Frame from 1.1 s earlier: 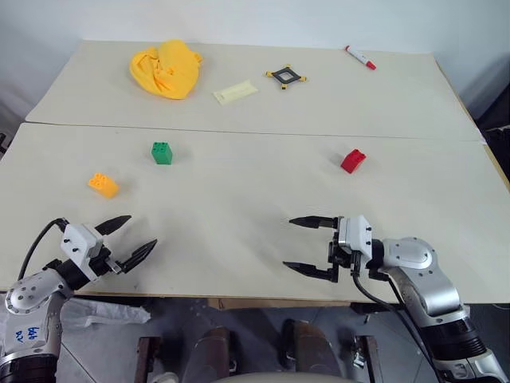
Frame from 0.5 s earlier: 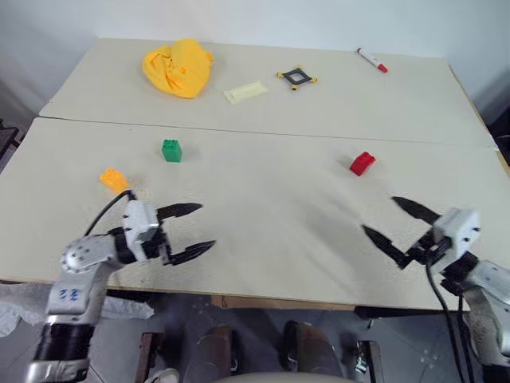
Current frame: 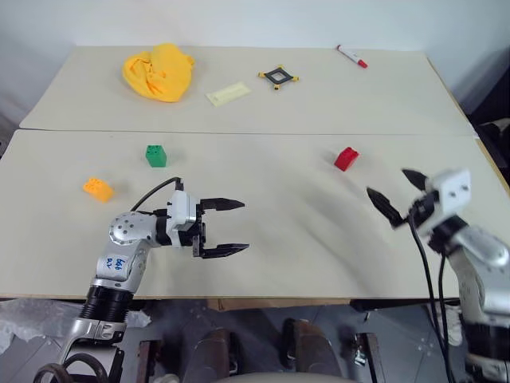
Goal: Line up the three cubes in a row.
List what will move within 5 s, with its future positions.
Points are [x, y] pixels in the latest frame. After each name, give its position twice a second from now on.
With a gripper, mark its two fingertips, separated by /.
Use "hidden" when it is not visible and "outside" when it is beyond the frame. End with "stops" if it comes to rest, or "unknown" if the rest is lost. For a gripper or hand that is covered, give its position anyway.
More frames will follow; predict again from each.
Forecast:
red toy brick: [346, 159] [358, 160] [335, 164] [307, 184] [292, 205] [293, 205] [296, 205] stops
green toy brick: [156, 156] [165, 152] [160, 154] [158, 155] [158, 155] [160, 154] [165, 152] [167, 152] [168, 153] [200, 168] [244, 198]
yellow toy brick: [98, 189] [107, 184] [101, 187] [99, 188] [100, 188] [102, 186] [107, 184] hidden [107, 184] [109, 183] [110, 182]
left gripper: [245, 205]/[249, 245] [240, 211]/[247, 250] [237, 212]/[244, 251] [229, 215]/[237, 254] [194, 217]/[210, 251] [121, 222]/[153, 240] [69, 232]/[110, 230] [125, 146]/[160, 150] [148, 147]/[173, 148] [194, 160]/[206, 165] [247, 188]/[249, 202]
right gripper: [401, 169]/[367, 188] [367, 152]/[344, 164] [342, 156]/[330, 170] [309, 172]/[306, 188] [294, 184]/[295, 209] [308, 171]/[306, 212] [342, 189]/[330, 226] [336, 169]/[319, 202] [342, 166]/[321, 198] [348, 178]/[326, 208] [358, 198]/[337, 229]

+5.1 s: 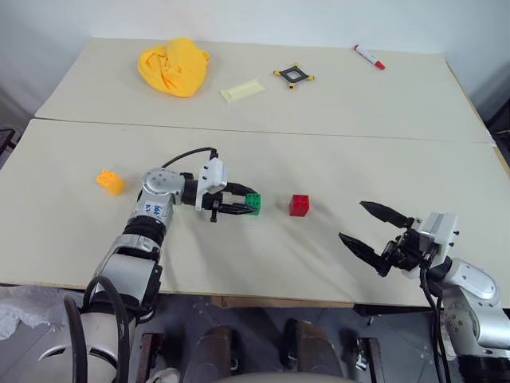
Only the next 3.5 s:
green toy brick: [253, 204] [242, 203] [249, 202] stops
yellow toy brick: [111, 182] [99, 188] [109, 182] [107, 184] [107, 185] [163, 188] [199, 193] [199, 199]
left gripper: [258, 193]/[257, 209] [212, 167]/[226, 197] [53, 232]/[91, 227] [46, 198]/[86, 197] [85, 180]/[114, 185] [160, 184]/[171, 196] [198, 186]/[202, 206] [197, 191]/[200, 215]
right gripper: [359, 203]/[339, 233] [344, 190]/[324, 225] [299, 188]/[289, 233] [289, 185]/[281, 231] [291, 183]/[280, 227] [300, 181]/[287, 224] [312, 185]/[298, 227] [326, 194]/[311, 235]

